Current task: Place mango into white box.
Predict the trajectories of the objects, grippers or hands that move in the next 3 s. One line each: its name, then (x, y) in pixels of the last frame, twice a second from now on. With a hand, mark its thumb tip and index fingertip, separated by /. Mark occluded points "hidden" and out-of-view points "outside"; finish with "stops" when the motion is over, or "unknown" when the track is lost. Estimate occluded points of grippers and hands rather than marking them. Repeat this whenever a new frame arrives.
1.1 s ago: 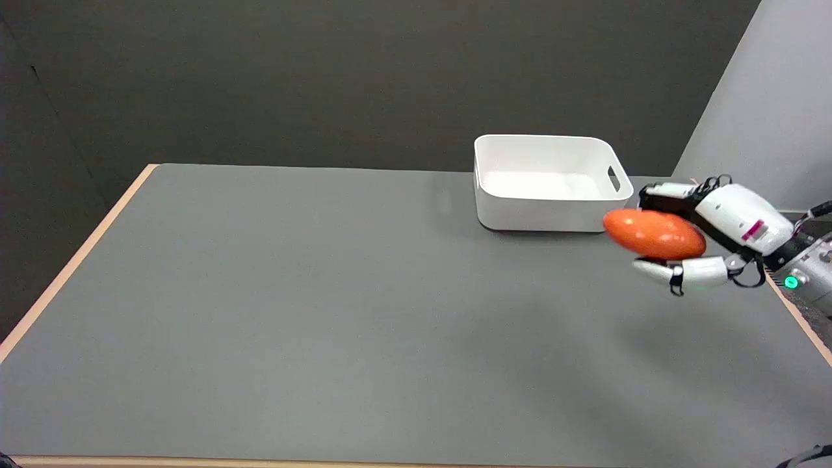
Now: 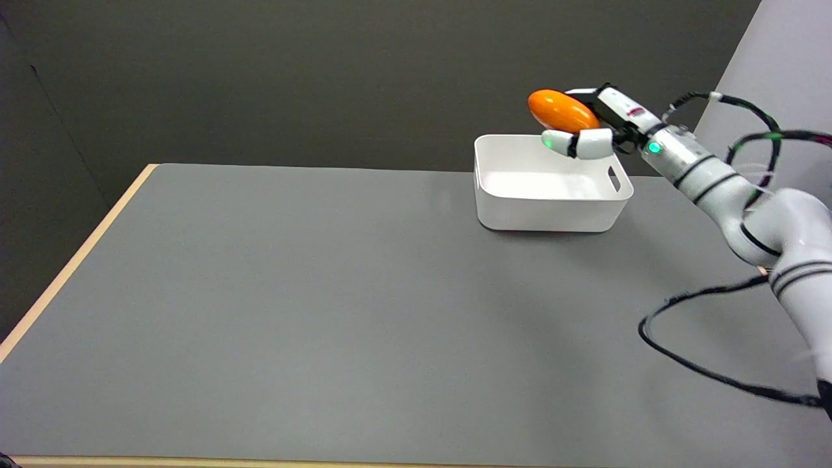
orange mango: (564, 113) (561, 121) (561, 151) (564, 183) stops
white five-fingered robot hand: (543, 137)/(564, 95) (544, 142)/(564, 107) (547, 153)/(566, 119) (551, 157)/(569, 118) (572, 159)/(585, 125) (615, 172)/(614, 163) (658, 186)/(643, 202)

